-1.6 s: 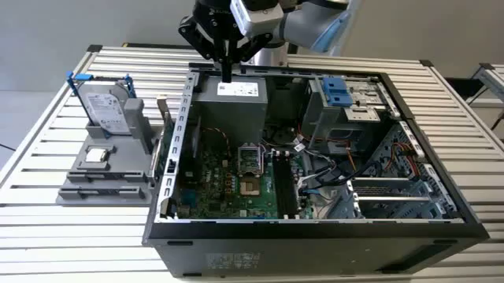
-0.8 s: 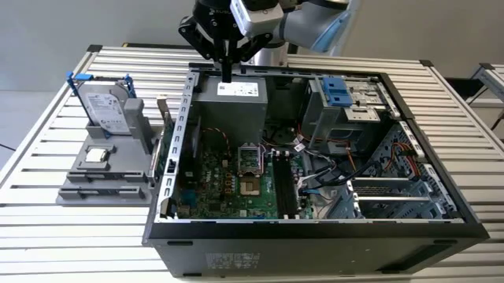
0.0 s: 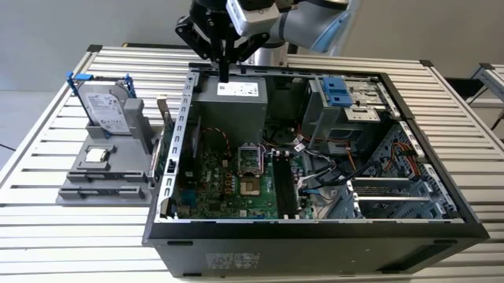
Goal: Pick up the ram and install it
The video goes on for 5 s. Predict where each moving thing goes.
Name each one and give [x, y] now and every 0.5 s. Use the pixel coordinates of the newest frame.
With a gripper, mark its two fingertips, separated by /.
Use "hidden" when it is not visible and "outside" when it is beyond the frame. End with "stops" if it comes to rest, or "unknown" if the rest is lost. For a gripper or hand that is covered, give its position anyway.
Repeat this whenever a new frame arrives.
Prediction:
gripper: [225, 79]/[225, 79] [222, 79]/[222, 79] [218, 79]/[218, 79] [214, 79]/[214, 79] [211, 79]/[211, 79] [207, 79]/[207, 79] [203, 79]/[203, 79] [200, 78]/[200, 78] [196, 78]/[196, 78] [193, 78]/[193, 78] [190, 78]/[190, 78]

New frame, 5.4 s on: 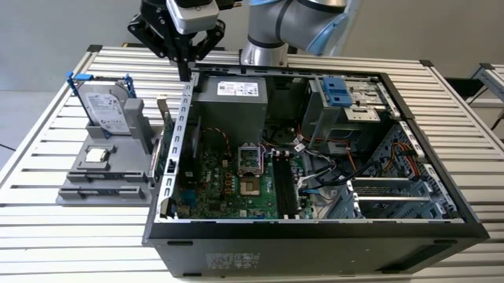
gripper: [187, 78]/[187, 78] [184, 78]/[184, 78] [181, 78]/[181, 78] [178, 78]/[178, 78] [174, 78]/[174, 78] [171, 78]/[171, 78] [168, 77]/[168, 77] [165, 77]/[165, 77] [162, 77]/[162, 77] [159, 77]/[159, 77] [157, 77]/[157, 77]

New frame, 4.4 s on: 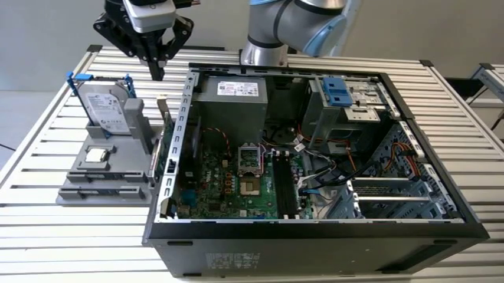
gripper: [160, 77]/[160, 77] [157, 77]/[157, 77] [155, 77]/[155, 77] [152, 77]/[152, 77] [150, 77]/[150, 77] [147, 77]/[147, 77] [142, 77]/[142, 77] [137, 76]/[137, 76] [132, 76]/[132, 76] [126, 76]/[126, 76] [120, 76]/[120, 76]

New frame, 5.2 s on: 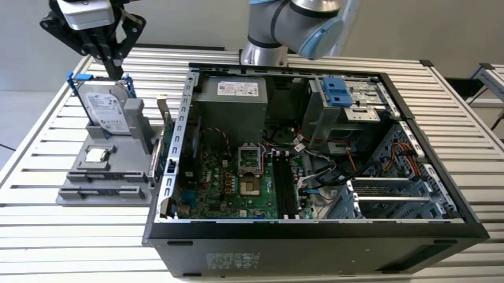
gripper: [118, 76]/[118, 76] [112, 76]/[112, 76] [108, 76]/[108, 76] [103, 75]/[103, 75] [98, 75]/[98, 75] [93, 75]/[93, 75] [89, 75]/[89, 75] [85, 75]/[85, 75] stops

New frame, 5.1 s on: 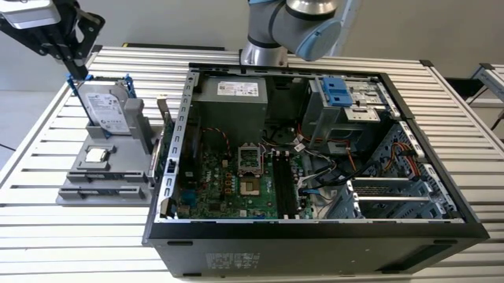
gripper: [82, 76]/[82, 76] [81, 78]/[81, 78] [80, 79]/[80, 79] [79, 82]/[79, 82] [77, 84]/[77, 84] [76, 86]/[76, 86] [75, 87]/[75, 87] [73, 89]/[73, 89] [71, 91]/[71, 91] [69, 94]/[69, 94] [68, 96]/[68, 96]

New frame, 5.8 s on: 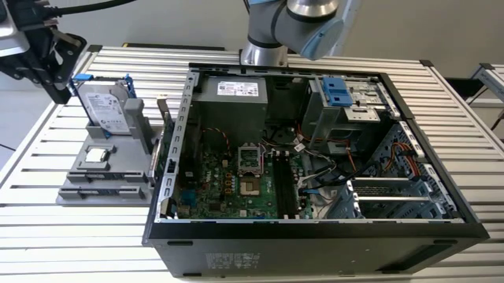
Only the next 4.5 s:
gripper: [65, 99]/[65, 99] [63, 102]/[63, 102] [62, 104]/[62, 104] [60, 106]/[60, 106] [58, 109]/[58, 109] [56, 112]/[56, 112] stops

